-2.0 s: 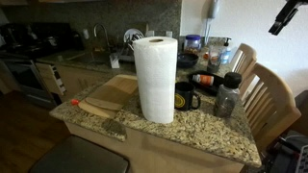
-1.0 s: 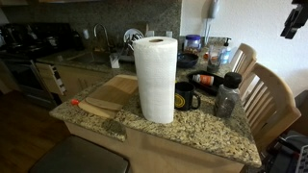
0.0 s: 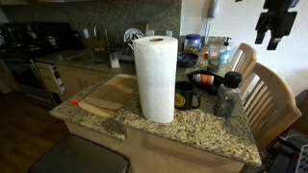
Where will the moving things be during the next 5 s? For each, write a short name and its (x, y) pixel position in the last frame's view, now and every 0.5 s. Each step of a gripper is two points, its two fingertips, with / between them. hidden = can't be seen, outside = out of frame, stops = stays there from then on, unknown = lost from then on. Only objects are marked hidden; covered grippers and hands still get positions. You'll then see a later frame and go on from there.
clear spice bottle with black cap: (227, 96) (227, 96) (227, 96) (227, 96) (227, 96) (227, 96) (225, 97) (223, 96) (221, 95) stops
gripper: (257, 45)/(270, 50) (253, 52)/(268, 60) (245, 64)/(264, 74) (240, 64)/(257, 75) (230, 74)/(244, 86) (231, 75)/(243, 87) (233, 79)/(240, 86) (234, 81)/(239, 86) (232, 77)/(243, 87) (232, 77)/(243, 87) (217, 67)/(226, 80)

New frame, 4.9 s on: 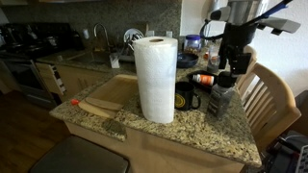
clear spice bottle with black cap: (221, 95) (221, 95) (221, 95) (221, 95) (221, 95) (220, 94) (214, 81) (211, 35) (197, 19) (190, 33) (180, 37)
gripper: (221, 69)/(231, 82) (212, 66)/(220, 80) (219, 68)/(228, 82) (220, 71)/(229, 84) (223, 71)/(232, 85) (224, 75)/(230, 85) (219, 65)/(221, 73) (221, 14)/(219, 22) outside (199, 22)/(197, 30) (184, 18)/(181, 24)

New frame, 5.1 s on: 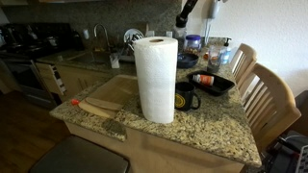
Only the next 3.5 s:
clear spice bottle with black cap: (179, 36) (176, 48) (179, 57) (179, 63) stops
gripper: (183, 18)/(179, 24) (179, 34)/(175, 39) (182, 45)/(178, 50) (183, 51)/(179, 55) (186, 48)/(180, 54) (188, 31)/(181, 39) outside outside

